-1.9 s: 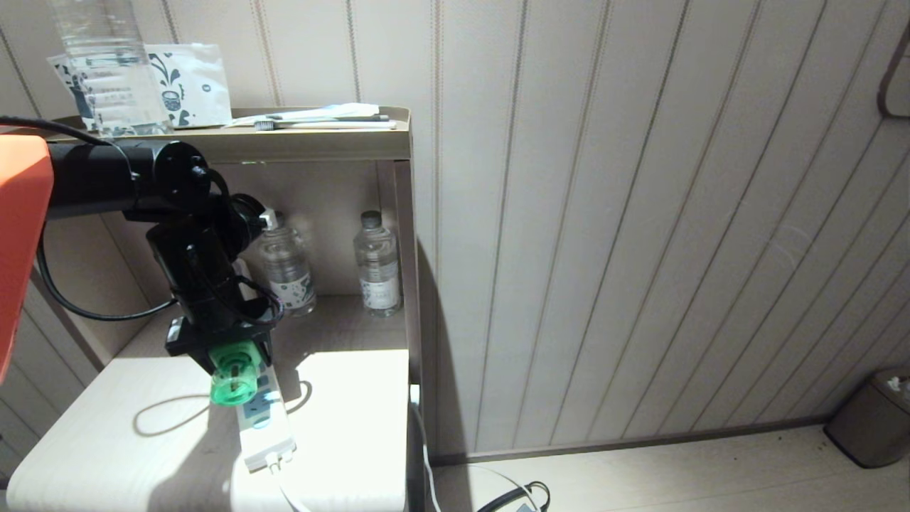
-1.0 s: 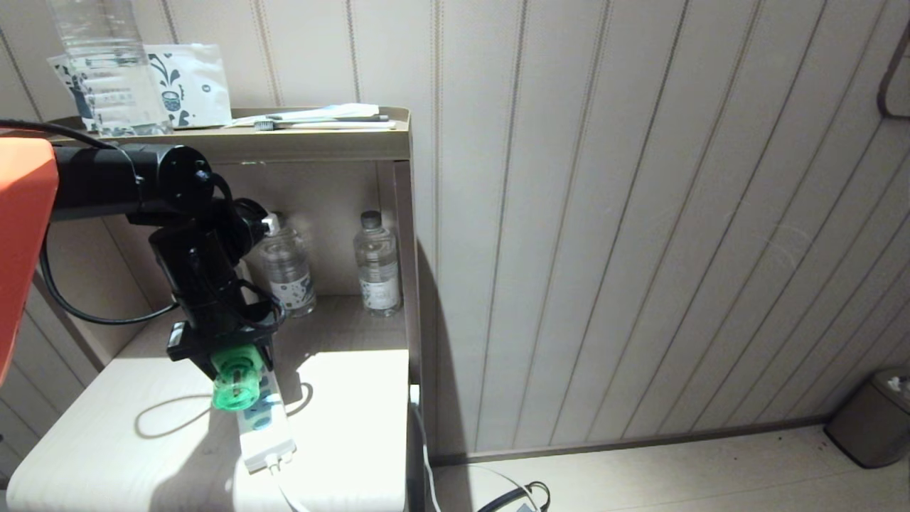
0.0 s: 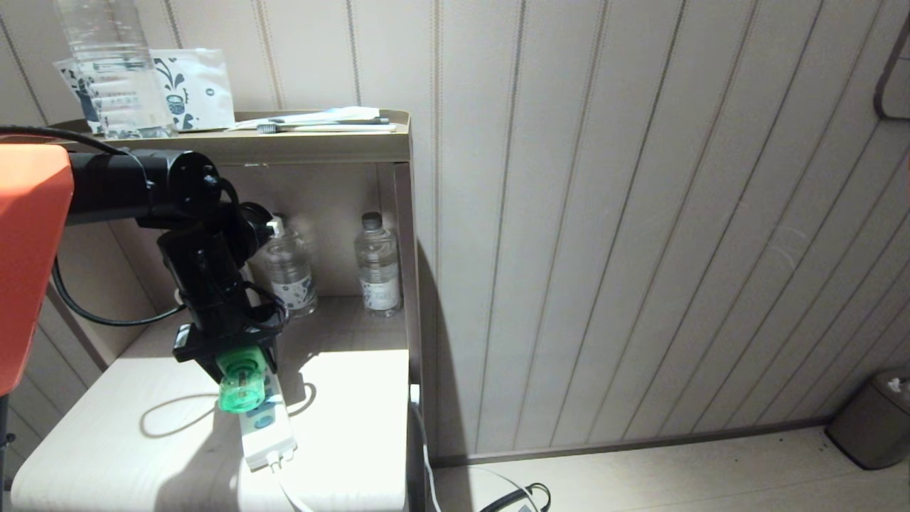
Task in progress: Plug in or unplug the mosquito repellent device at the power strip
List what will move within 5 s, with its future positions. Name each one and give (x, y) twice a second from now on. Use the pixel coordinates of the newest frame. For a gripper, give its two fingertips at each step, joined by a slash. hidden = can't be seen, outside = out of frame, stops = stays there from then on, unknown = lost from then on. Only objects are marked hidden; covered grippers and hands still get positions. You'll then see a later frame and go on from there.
robot's left gripper: (233, 388)/(276, 376) (236, 391)/(278, 378) (240, 385)/(280, 374) (237, 383)/(283, 369) (223, 378)/(289, 359) (207, 361)/(285, 337) (190, 342)/(267, 321) (210, 353)/(213, 352) (166, 390)/(168, 389) (39, 485)/(42, 484) outside

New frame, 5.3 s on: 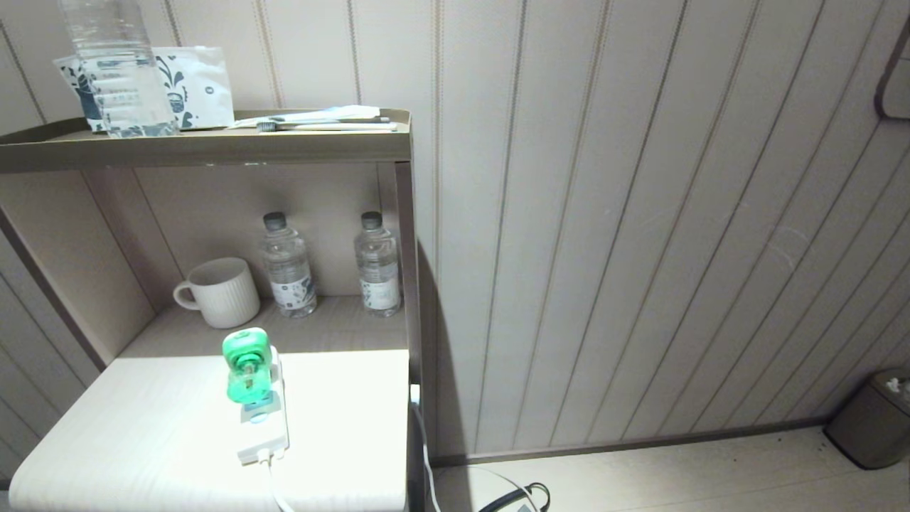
robot's left gripper: outside outside outside outside outside outside outside outside outside (100, 353)/(102, 352) (199, 377)/(212, 372)

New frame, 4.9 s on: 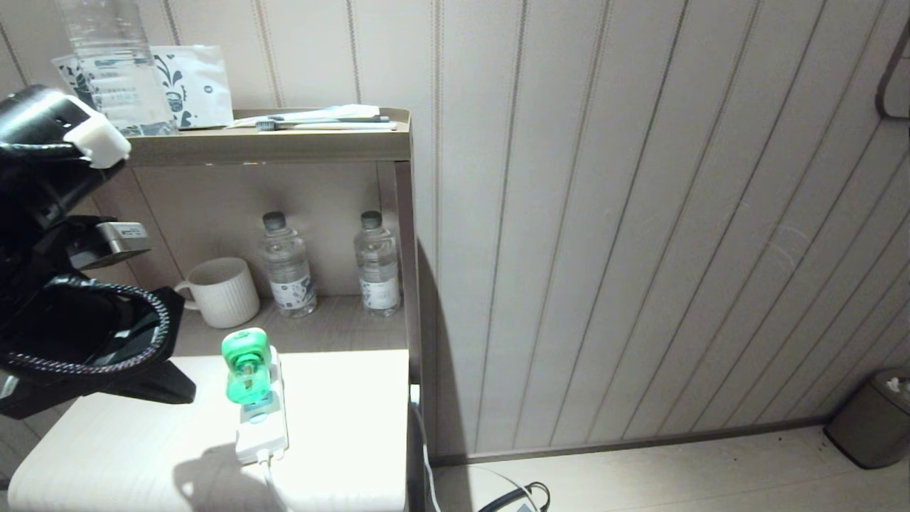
robot's left gripper: (186, 385)/(188, 384) (174, 354)/(234, 332) (186, 362)/(267, 332) (194, 361)/(275, 325) (205, 367)/(285, 332) (208, 370)/(288, 338) (222, 368)/(285, 343) (233, 368)/(275, 352) stops

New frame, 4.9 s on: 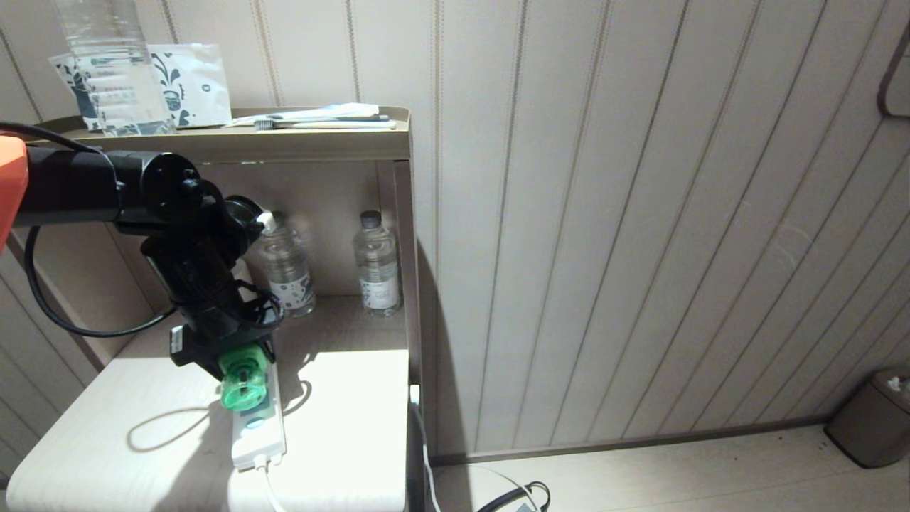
green mosquito repellent device: (243, 374) (243, 374) (256, 374) (275, 371) (286, 370) (294, 371) (305, 372) (315, 373) (320, 373) stops
white power strip: (257, 408) (257, 408) (268, 408) (287, 405) (297, 404) (304, 403) (313, 404) (323, 405) stops
robot's left gripper: (232, 373)/(274, 356) (233, 373)/(275, 356) (246, 368)/(287, 353) (270, 362)/(310, 347) (273, 365)/(312, 350) (289, 364)/(328, 350) (297, 367)/(336, 354) (311, 369)/(350, 357) (314, 371)/(353, 359) (318, 373)/(356, 361) (322, 375)/(359, 363)
robot's right gripper: outside outside outside (854, 374)/(855, 373) (658, 380)/(660, 379) (510, 410)/(512, 408) (402, 412)/(404, 410) (363, 418)/(365, 417) (340, 419)/(342, 418) (335, 427)/(337, 426) (326, 447)/(328, 445)

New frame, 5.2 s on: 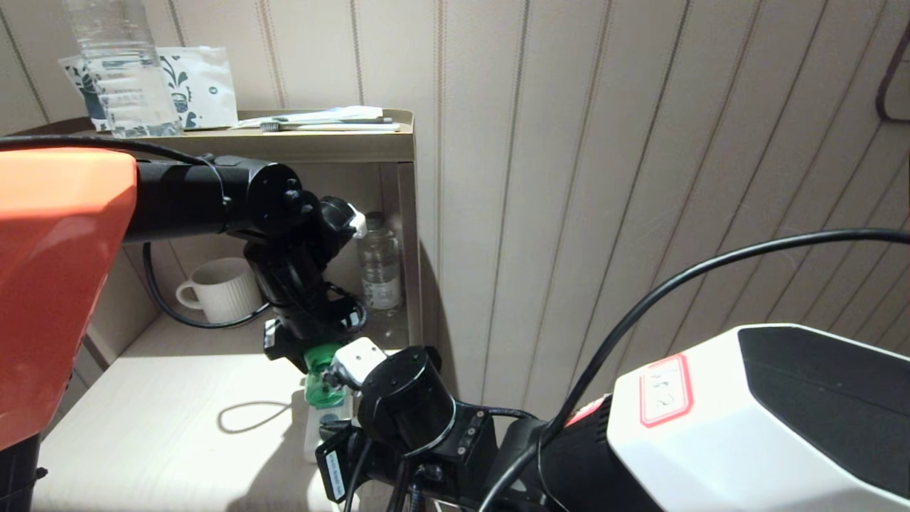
robot's left gripper: (322, 376)/(360, 364) (324, 376)/(361, 364) (324, 377)/(361, 365) (324, 377)/(361, 365) (326, 377)/(363, 366) (327, 374)/(364, 362) (327, 370)/(363, 358) (325, 365)/(362, 353) (325, 361)/(362, 349) (323, 353)/(361, 341) (321, 347)/(359, 335)
robot's right gripper: (330, 449)/(332, 448) (323, 429)/(325, 427) (322, 428)/(325, 426) (333, 435)/(336, 433) (336, 449)/(339, 448) (350, 463)/(352, 461) (350, 464)/(352, 462) (350, 465)/(353, 464) stops

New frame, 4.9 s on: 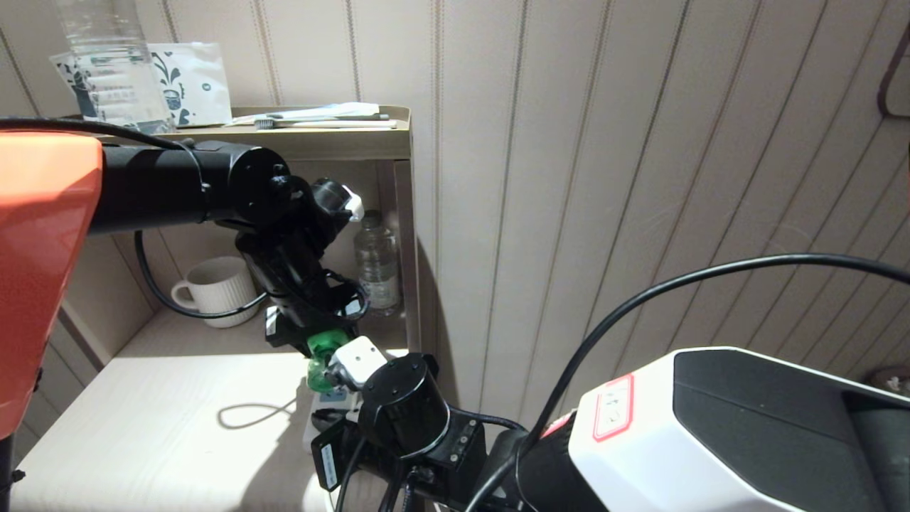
green mosquito repellent device: (327, 360) (314, 351) (270, 346) (245, 346) (226, 370) (222, 382) (223, 388) (221, 384) (223, 381) stops
robot's left gripper: (322, 349)/(359, 337) (304, 338)/(344, 327) (258, 333)/(301, 320) (238, 333)/(285, 318) (220, 356)/(270, 341) (216, 365)/(266, 352) (220, 368)/(269, 355) (218, 364)/(267, 351) (222, 363)/(270, 350) stops
robot's right gripper: (349, 471)/(351, 469) (348, 471)/(350, 470) (345, 455)/(347, 453) (337, 419)/(339, 418) (343, 389)/(346, 388) (418, 359)/(421, 357) (588, 331)/(591, 330) (891, 354)/(896, 354) outside outside outside

